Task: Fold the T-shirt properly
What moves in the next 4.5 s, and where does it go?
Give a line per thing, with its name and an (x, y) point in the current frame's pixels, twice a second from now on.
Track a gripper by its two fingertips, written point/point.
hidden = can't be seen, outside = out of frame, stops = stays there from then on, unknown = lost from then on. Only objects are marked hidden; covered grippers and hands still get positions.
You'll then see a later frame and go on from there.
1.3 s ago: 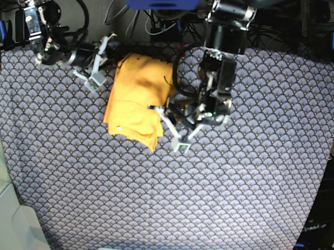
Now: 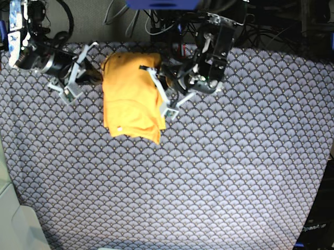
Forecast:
robot's left gripper: (154, 79)/(154, 79) (195, 84)/(195, 84) (259, 69)/(259, 69) (270, 66)/(270, 66) (270, 63)/(270, 63) (270, 64)/(270, 64) (276, 42)/(275, 42) outside outside (221, 9)/(221, 9)
robot's right gripper: (102, 81)/(101, 81) (118, 85)/(117, 86) (144, 80)/(144, 81) (166, 65)/(165, 65) (168, 68)/(167, 69) (150, 66)/(149, 67) (49, 50)/(49, 50) (30, 7)/(29, 7) outside outside

